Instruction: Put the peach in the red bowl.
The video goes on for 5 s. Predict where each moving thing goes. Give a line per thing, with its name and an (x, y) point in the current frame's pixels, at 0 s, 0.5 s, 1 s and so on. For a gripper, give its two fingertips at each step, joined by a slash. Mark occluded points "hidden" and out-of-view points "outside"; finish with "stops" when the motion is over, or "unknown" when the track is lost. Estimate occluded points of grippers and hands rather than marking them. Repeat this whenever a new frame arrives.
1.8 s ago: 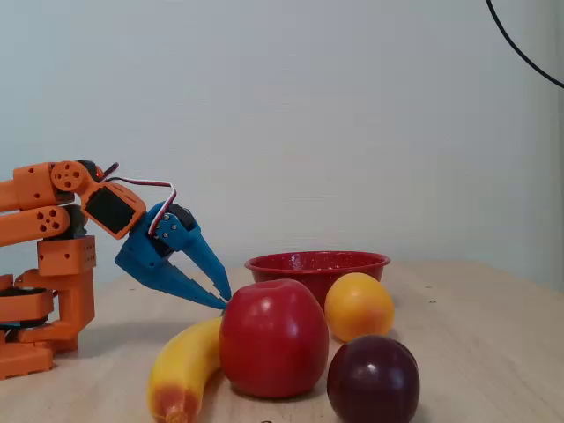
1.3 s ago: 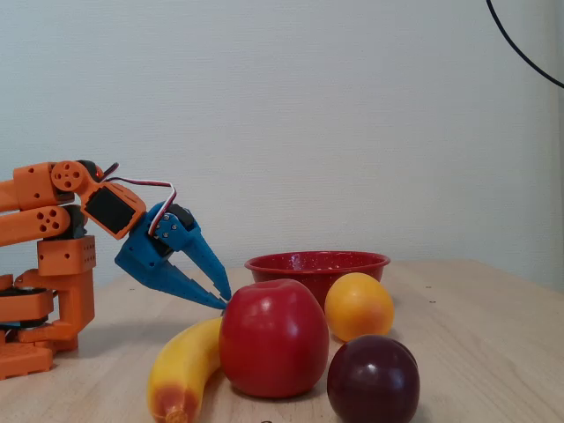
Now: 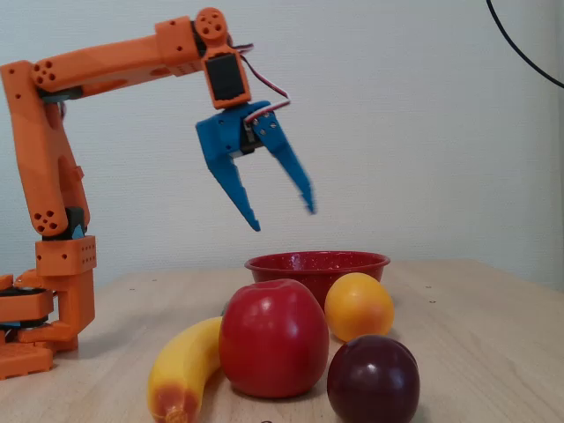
blue robot gripper: (258, 230)/(314, 212) (279, 258)/(387, 209) (316, 295)/(424, 249) (316, 328)/(428, 287) (323, 332)/(433, 291) (329, 336)/(437, 295) (334, 339)/(441, 298) (334, 339)/(440, 301) (334, 339)/(438, 305) (334, 340)/(427, 316) (335, 336)/(419, 319)

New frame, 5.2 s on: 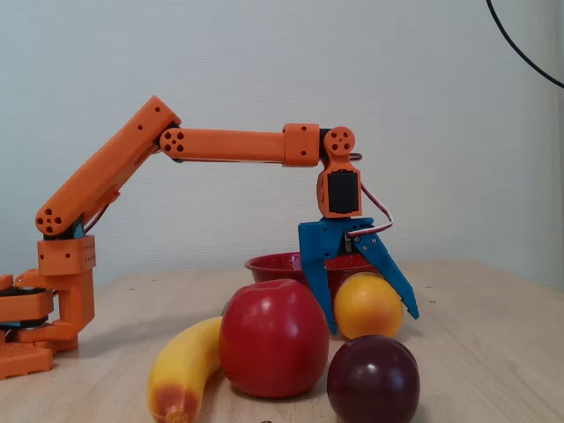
yellow-orange peach: (368, 307) (364, 308) (334, 240) (323, 186) (323, 229) (318, 255) (309, 268) (300, 281) (299, 281) stops
blue robot gripper: (335, 334)/(416, 318) (330, 334)/(412, 320) (305, 266)/(378, 246) (302, 215)/(361, 182) (306, 255)/(356, 224) (304, 259)/(341, 234) (298, 238)/(320, 222) (293, 217)/(300, 210) (266, 253)/(272, 245) (240, 289)/(245, 280) (224, 310)/(228, 301)

